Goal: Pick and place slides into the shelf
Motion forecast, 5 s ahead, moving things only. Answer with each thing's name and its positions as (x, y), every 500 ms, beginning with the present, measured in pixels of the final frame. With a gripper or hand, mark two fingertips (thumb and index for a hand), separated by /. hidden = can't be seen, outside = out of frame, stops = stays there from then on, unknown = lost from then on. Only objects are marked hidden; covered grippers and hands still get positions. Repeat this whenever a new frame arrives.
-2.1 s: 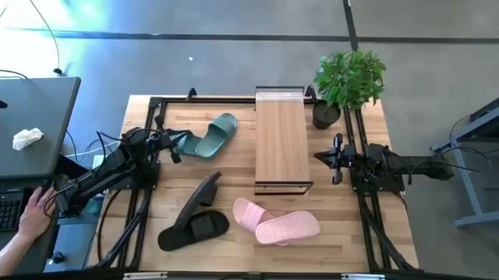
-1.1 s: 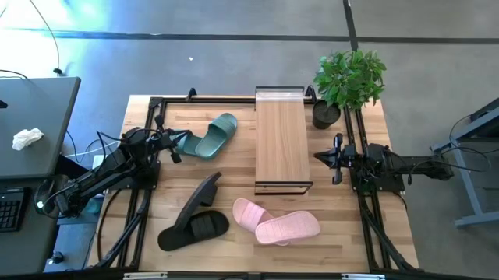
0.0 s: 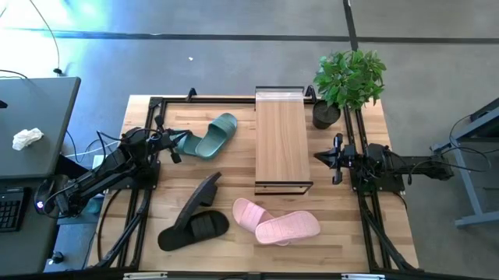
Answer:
robot's left gripper: (190, 132)/(190, 132) (190, 132)/(190, 132) (191, 132)/(191, 132) (189, 135)/(189, 136) (155, 116)/(155, 116) (168, 101)/(168, 101) (198, 121)/(198, 121) (215, 128)/(215, 128) (221, 123)/(217, 129) (223, 124)/(218, 131) (222, 124)/(220, 126)

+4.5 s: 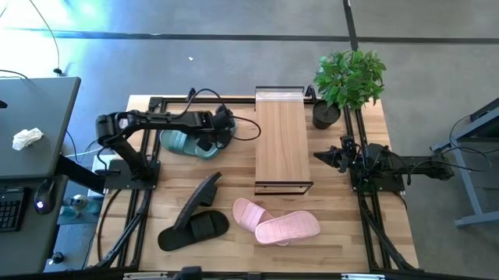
green slide sandal: (217, 136) (217, 136) (216, 133) (227, 133) (246, 138) (265, 143) (279, 145) (282, 148) (284, 149) stops
robot's left gripper: (223, 124)/(218, 131) (222, 124)/(220, 126) (219, 122)/(219, 122) (215, 116)/(215, 116) (231, 118)/(231, 118) (274, 136)/(274, 136) (291, 138)/(291, 138) (295, 143)/(295, 143) (296, 144)/(295, 145) (298, 142)/(292, 145) (296, 142)/(286, 147)
robot's right gripper: (314, 154)/(314, 154) (314, 154)/(314, 154) (314, 154)/(314, 154) (314, 154)/(314, 154) (319, 148)/(319, 148) (325, 141)/(325, 141) (335, 135)/(335, 135) (331, 138)/(331, 138) stops

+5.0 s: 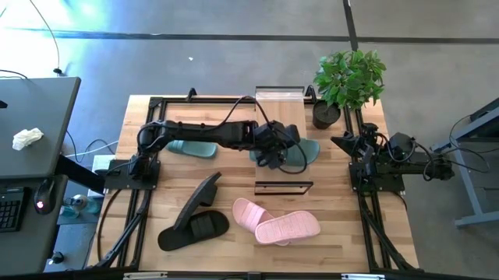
green slide sandal: (188, 143) (188, 143) (188, 143) (188, 143) (188, 143) (188, 143) (188, 143) (188, 143) (189, 142) (196, 135) (219, 112)
robot's left gripper: (296, 142)/(286, 147) (271, 122)/(264, 129) (215, 114)/(215, 125) (189, 126)/(190, 133) (184, 137)/(188, 143) (184, 134)/(187, 140) (179, 142)/(182, 148) (179, 136)/(182, 141) (181, 137)/(181, 138) (189, 124)/(189, 124) (208, 90)/(208, 90)
robot's right gripper: (331, 138)/(331, 138) (331, 138)/(331, 138) (331, 138)/(331, 138) (331, 136)/(331, 136) (330, 139)/(330, 139) (328, 145)/(328, 145) (328, 149)/(328, 149) stops

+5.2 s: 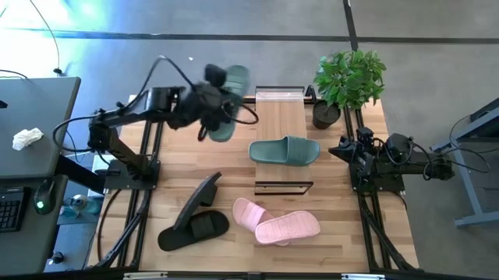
green slide sandal: (228, 103) (253, 103) (266, 110) (277, 118) (282, 121) (284, 125) stops
hand on the right: outside (198, 278)/(204, 277) (226, 270)/(234, 262) (247, 264)/(257, 254) (253, 265)/(263, 255) (255, 266)/(265, 255) (256, 268)/(267, 258) (258, 271)/(269, 261) (257, 273)/(270, 263) (248, 274)/(261, 261) outside
robot's left gripper: (231, 89)/(231, 89) (259, 95)/(259, 95) (272, 110)/(272, 110) (284, 115)/(284, 115) (287, 118)/(287, 118) (288, 122)/(288, 122) (289, 122)/(289, 122) (293, 122)/(291, 123) (293, 122)/(288, 124) (290, 114)/(284, 117) (278, 106)/(273, 112)
robot's right gripper: (329, 150)/(329, 150) (329, 150)/(329, 150) (333, 142)/(333, 142) (333, 139)/(333, 139) stops

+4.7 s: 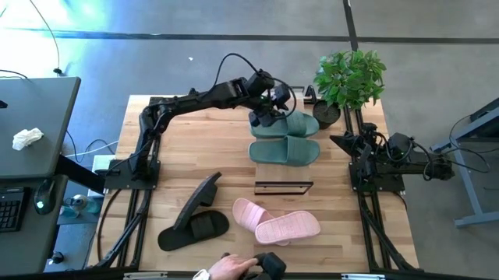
robot's left gripper: (288, 110)/(282, 115) (267, 108)/(262, 116) (237, 156)/(233, 164) (210, 174)/(209, 183) (174, 213)/(176, 222) (174, 224)/(179, 231) (179, 225)/(184, 233) (170, 219)/(175, 226) (168, 218)/(174, 224) (167, 217)/(172, 223) (170, 213)/(175, 217)
robot's right gripper: (330, 137)/(330, 137) (330, 142)/(330, 142) (334, 160)/(334, 160) (335, 162)/(335, 162) (333, 163)/(333, 162) (331, 163)/(331, 163) stops

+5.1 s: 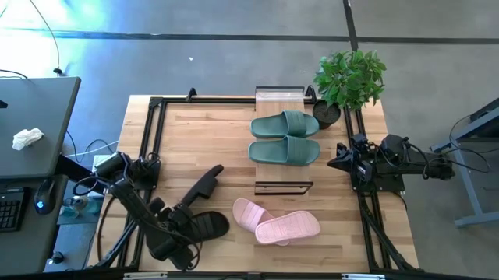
black slide sandal: (197, 191) (194, 191) (195, 192) (195, 192) (195, 192) (195, 192) (195, 192) (195, 192) (195, 192) (198, 184) (197, 169)
robot's left gripper: (171, 213)/(173, 216) (180, 214)/(180, 214) (183, 211)/(183, 211) (188, 223)/(188, 224) (166, 218)/(167, 224) (160, 210)/(171, 223) (166, 209)/(176, 220) (170, 209)/(180, 220) (171, 208)/(177, 214) (173, 198)/(175, 200) (170, 171)/(172, 173)

